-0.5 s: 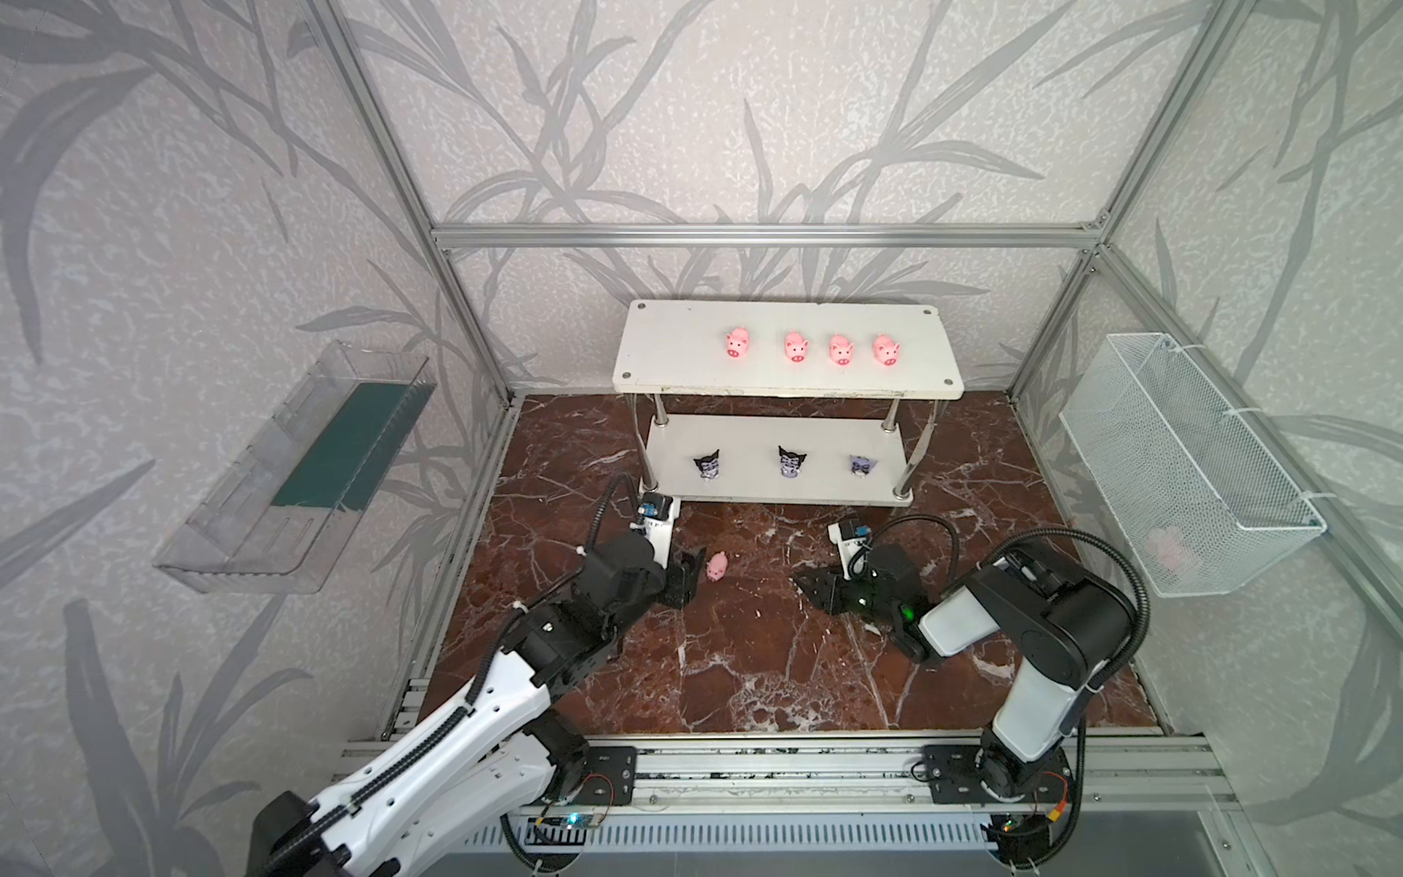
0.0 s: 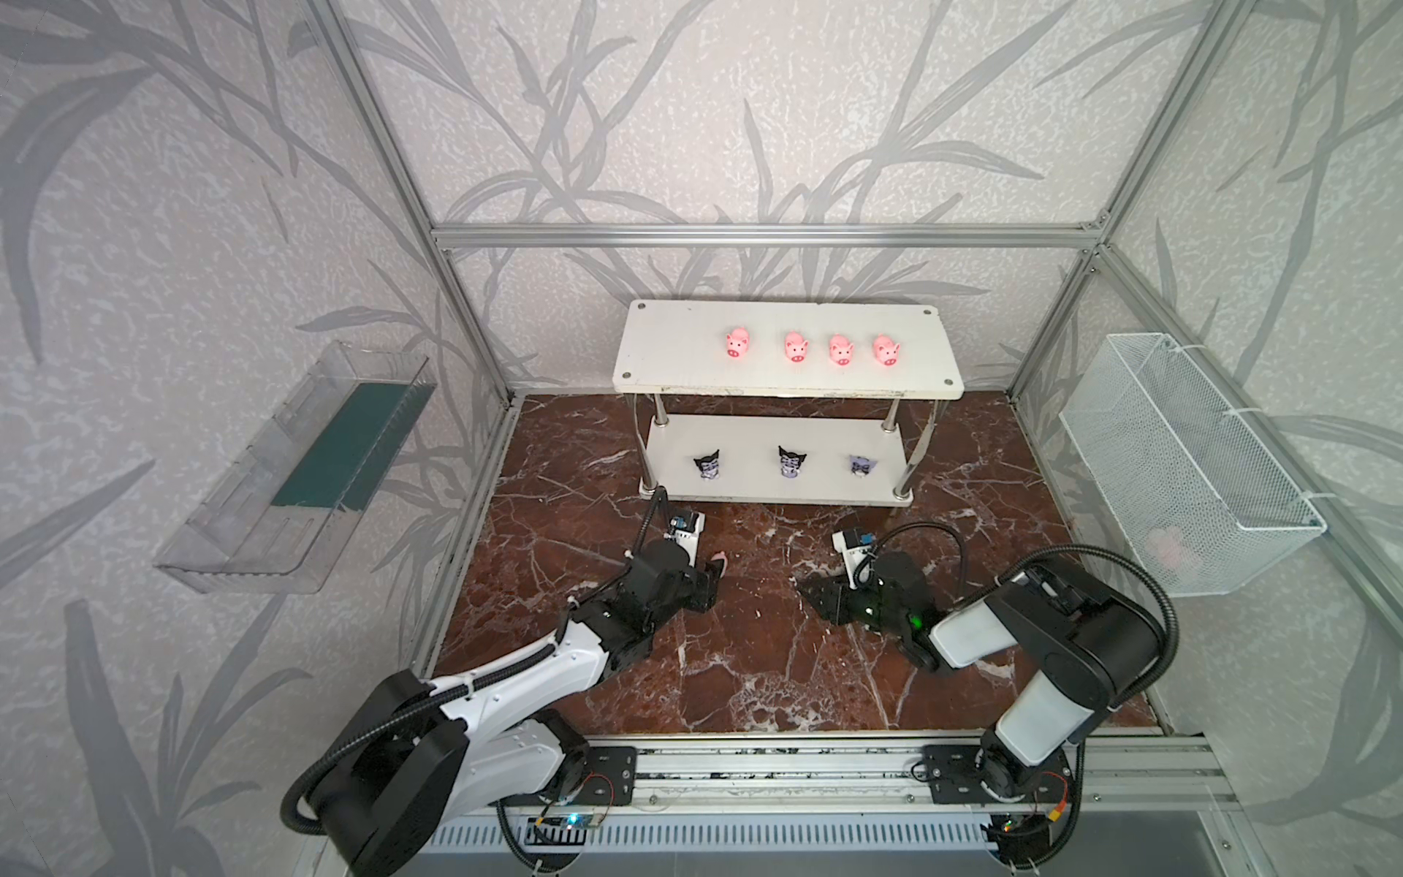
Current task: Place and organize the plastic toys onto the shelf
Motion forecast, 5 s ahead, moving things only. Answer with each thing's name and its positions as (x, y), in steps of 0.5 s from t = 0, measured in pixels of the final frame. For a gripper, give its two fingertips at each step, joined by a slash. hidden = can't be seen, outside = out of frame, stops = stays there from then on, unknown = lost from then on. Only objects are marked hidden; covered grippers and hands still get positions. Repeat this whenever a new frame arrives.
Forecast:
pink toy pig: (717, 566) (717, 566) (717, 566) (717, 563) (717, 563) (713, 503) (665, 406) (664, 346) (680, 336) stops
robot's left gripper: (692, 555)/(723, 564) (703, 566)/(734, 575) (706, 568)/(735, 577) (713, 566)/(732, 571) (713, 568)/(728, 572) (713, 504)/(728, 507) (659, 408)/(680, 410) (660, 347)/(680, 346) (676, 335)/(694, 335) stops

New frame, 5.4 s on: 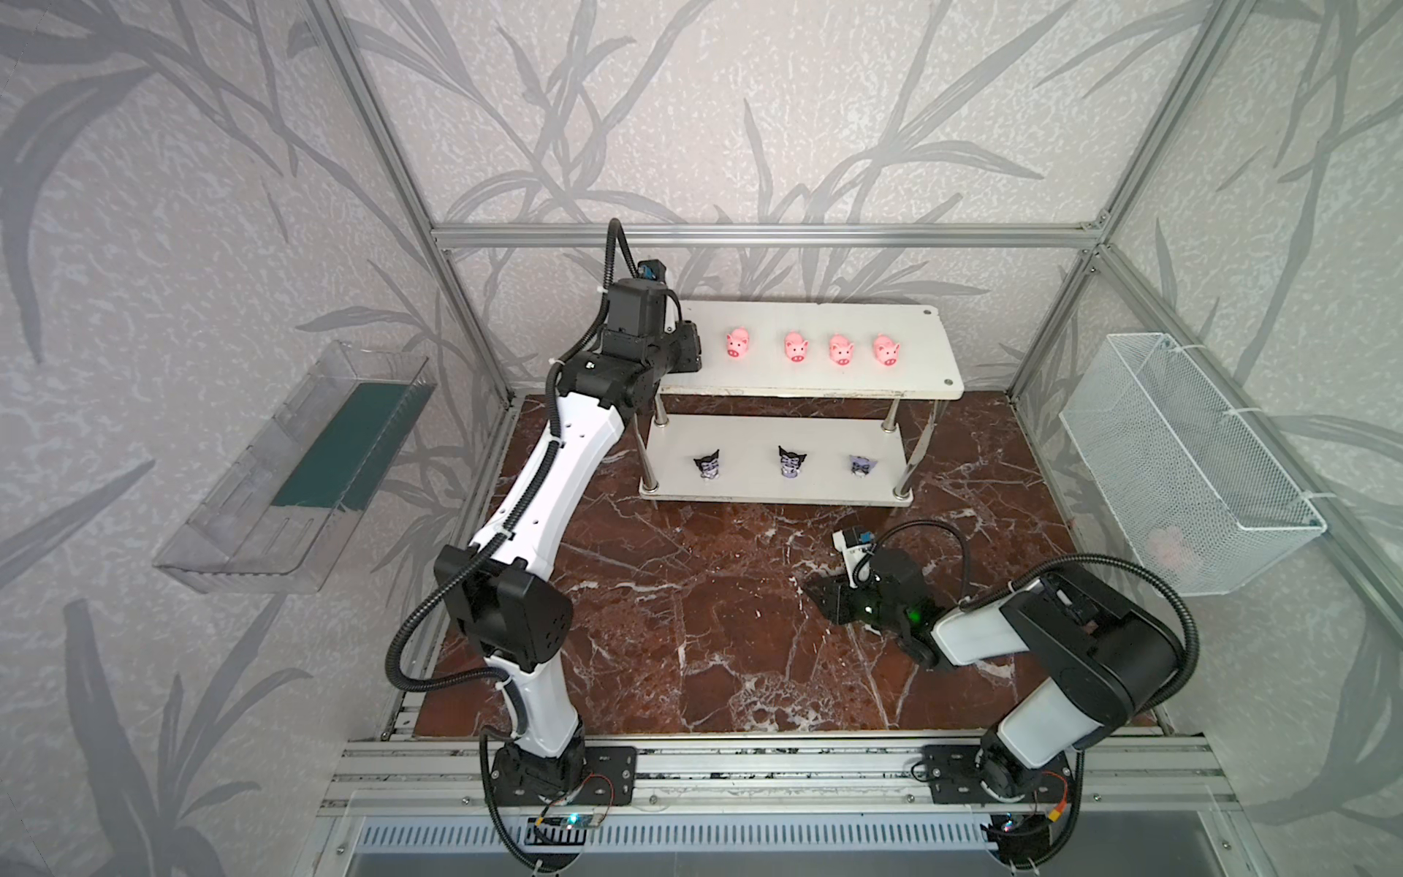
robot's left gripper: (674, 335)/(694, 334) (671, 334)/(698, 333) (670, 333)/(698, 331) (632, 298)/(670, 297) (560, 442)/(609, 439) (534, 523)/(575, 512) (545, 524)/(585, 515) (536, 516)/(591, 502) stops
robot's right gripper: (805, 586)/(819, 583) (805, 585)/(819, 582) (804, 583)/(818, 581) (804, 583)/(818, 581) (832, 559)/(847, 551) (864, 545)/(883, 538) (929, 521)/(956, 520) (940, 524)/(971, 525) (922, 516)/(955, 514) (906, 510)/(962, 507) (906, 510)/(962, 507)

